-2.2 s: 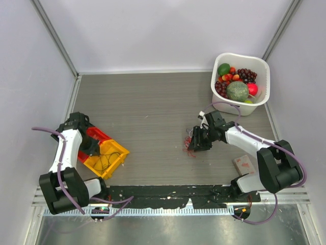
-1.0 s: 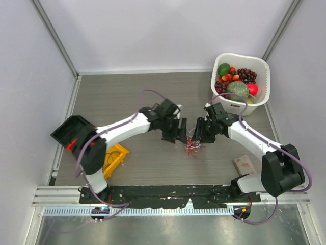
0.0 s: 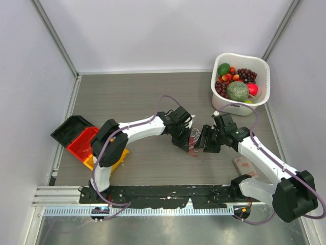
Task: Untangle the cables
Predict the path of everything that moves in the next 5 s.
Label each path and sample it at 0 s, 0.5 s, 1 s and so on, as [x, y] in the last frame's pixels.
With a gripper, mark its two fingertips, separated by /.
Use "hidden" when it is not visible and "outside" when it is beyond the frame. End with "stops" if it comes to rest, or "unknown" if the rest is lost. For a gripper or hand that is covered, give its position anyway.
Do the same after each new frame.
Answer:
red cable: [193, 146] [187, 139] [180, 106] [165, 90] [160, 98] [174, 117] [161, 93] [121, 105] [148, 131] [162, 111] [158, 128]
purple cable: [194, 136] [186, 143] [184, 139] [189, 137] [195, 136] [192, 136] [195, 135] [218, 125] [221, 129] stops
white cable: [195, 139] [185, 145] [186, 140] [193, 137] [198, 137] [195, 138] [198, 138] [220, 128] [221, 131] stops
white cable: [195, 140] [187, 146] [189, 141] [195, 138] [199, 138] [196, 139] [199, 139] [220, 129] [222, 132] [222, 132] [223, 130]
robot's left gripper: [188, 151]/[188, 151] [193, 146]/[193, 146] [196, 90]/[196, 90] [165, 70]/[165, 70] [128, 70]/[128, 70] [167, 95]/[167, 95] [144, 72]/[144, 72] [56, 70]/[56, 70] [150, 72]/[150, 72] [153, 64]/[154, 64] [156, 101]/[156, 101]
robot's right gripper: [195, 147]/[203, 150] [185, 143]/[192, 146] [190, 141]/[197, 145] [201, 141]/[209, 145] [198, 130]/[208, 136] [192, 118]/[201, 123] [191, 139]/[196, 142] [221, 129]/[225, 132] [214, 126]/[222, 130] [209, 127]/[219, 132] [200, 117]/[211, 120]

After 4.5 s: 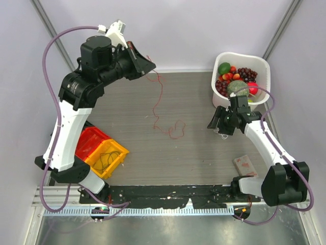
red cable: [163, 109] [157, 129] [156, 134] [155, 136] [155, 137] [150, 127] [129, 115] [97, 123] [90, 139] [89, 142] [89, 142]
robot's left gripper: [155, 65]/[155, 65] [156, 104]/[157, 104] [160, 123]/[161, 123] [156, 127]/[168, 130] [151, 137]/[164, 141] [155, 133]/[155, 133] [130, 102]/[131, 102] [93, 121]/[93, 121] [90, 139]/[90, 139] [93, 148]/[94, 148] [87, 149]/[92, 143]
robot's right gripper: [208, 127]/[218, 132] [201, 115]/[211, 118] [200, 118]/[211, 120] [200, 120]/[211, 123] [201, 118]/[211, 120] [197, 119]/[208, 121] [196, 120]/[206, 121] [192, 121]/[202, 123] [190, 120]/[200, 121] [187, 120]/[197, 122] [186, 120]/[196, 121]

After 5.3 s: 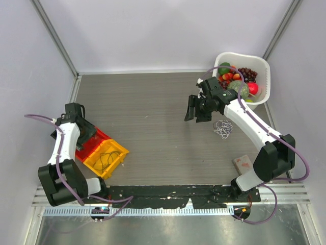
purple cable: [223, 128] [223, 128] [223, 128] [223, 128] [223, 128] [223, 128] [223, 128] [222, 128] [215, 131] [213, 130] [193, 137]
white cable: [223, 130] [223, 130] [223, 130] [223, 130] [223, 130] [223, 130] [223, 130] [222, 130] [215, 133] [214, 132] [195, 138]
white cable: [224, 130] [224, 130] [224, 130] [224, 130] [224, 130] [224, 130] [224, 130] [223, 130] [216, 134] [215, 133] [196, 140]
robot's left gripper: [83, 148]/[92, 137] [86, 154]/[98, 141] [87, 155]/[94, 144] [89, 148]/[90, 147] [86, 147]/[86, 147] [82, 141]/[90, 131] [90, 136]/[102, 126] [140, 140]/[151, 139] [145, 139]/[155, 138] [162, 141]/[172, 140] [157, 136]/[169, 136]
robot's right gripper: [185, 120]/[196, 121] [185, 120]/[195, 121] [187, 123]/[197, 124] [188, 124]/[198, 124] [188, 122]/[198, 123] [189, 120]/[199, 121] [207, 111]/[217, 115] [219, 121]/[229, 124] [179, 137]/[189, 138] [207, 123]/[217, 128] [199, 138]/[200, 138]

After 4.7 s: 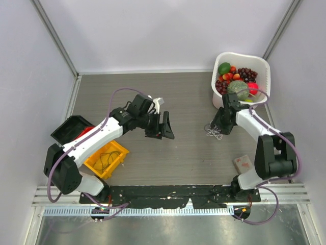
purple cable: [212, 129] [174, 144] [171, 153] [171, 154] [169, 153] [167, 137] [164, 108] [133, 86] [84, 70] [136, 98] [149, 128]
white cable: [214, 131] [176, 145] [169, 152] [169, 153] [167, 153] [170, 146] [174, 133] [179, 124] [197, 130] [196, 130] [194, 131]
white cable: [215, 132] [177, 147] [172, 153] [172, 153] [171, 153] [178, 152] [191, 148] [210, 138] [219, 139] [213, 136] [208, 136]
robot's left gripper: [162, 137]/[174, 137] [153, 134]/[166, 134] [160, 144]/[167, 144] [162, 146]/[167, 147] [165, 145]/[170, 146] [170, 149]/[170, 149] [162, 105]/[162, 105] [123, 73]/[124, 73] [76, 65]/[76, 65] [144, 84]/[144, 84] [149, 124]/[153, 124]
robot's right gripper: [212, 129]/[219, 133] [178, 152]/[181, 152] [185, 144]/[193, 145] [178, 150]/[184, 151] [176, 151]/[182, 152] [177, 151]/[179, 151] [198, 147]/[198, 147] [219, 134]/[219, 134] [230, 136]/[230, 136] [222, 132]/[222, 132] [215, 135]/[215, 135]

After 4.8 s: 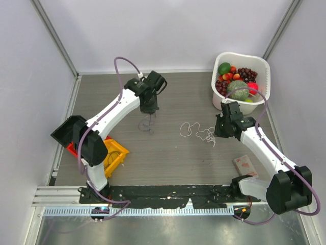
purple cable: [147, 124] [152, 137] [156, 147] [153, 144] [116, 123] [105, 135] [108, 155] stops
white cable: [194, 131] [194, 131] [194, 131] [194, 131] [194, 131] [194, 131] [194, 131] [194, 131] [195, 132] [178, 140] [175, 135]
white cable: [208, 136] [207, 137] [207, 137] [206, 138] [206, 139] [205, 139] [205, 140] [205, 140] [207, 143] [185, 133] [181, 129]
robot's left gripper: [151, 113]/[152, 113] [143, 128]/[161, 129] [151, 140]/[168, 142] [160, 149]/[161, 149] [120, 109]/[121, 109] [108, 128]/[108, 128] [105, 156]/[113, 148] [110, 139]/[121, 126] [155, 131]/[169, 125] [163, 132]/[175, 128] [141, 118]/[154, 111]
robot's right gripper: [216, 134]/[216, 134] [214, 135]/[214, 135] [213, 135]/[213, 135] [213, 136]/[213, 136] [212, 136]/[212, 136] [210, 137]/[210, 137] [210, 137]/[210, 137] [210, 138]/[210, 138] [203, 140]/[209, 141] [181, 143]/[181, 143] [185, 123]/[185, 123]

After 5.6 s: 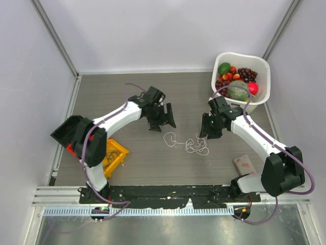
white cable: [181, 142] [185, 145] [187, 146] [189, 128] [176, 47] [164, 91] [166, 123] [170, 136] stops
white cable: [199, 145] [198, 145] [198, 145] [197, 143] [218, 158] stops
robot's left gripper: [161, 131]/[175, 127] [165, 142]/[180, 142] [178, 153]/[179, 153] [184, 119]/[184, 119] [146, 54]/[146, 54] [150, 66]/[150, 66] [158, 121]/[158, 121] [166, 132]/[169, 132] [163, 132]/[178, 136] [164, 136]/[180, 140] [163, 136]/[180, 139]
robot's right gripper: [201, 137]/[207, 138] [200, 137]/[207, 138] [199, 138]/[206, 139] [198, 145]/[206, 147] [212, 146]/[215, 148] [211, 143]/[215, 145] [210, 142]/[214, 143] [209, 142]/[213, 143] [209, 141]/[213, 142] [208, 141]/[213, 142] [200, 136]/[204, 137]

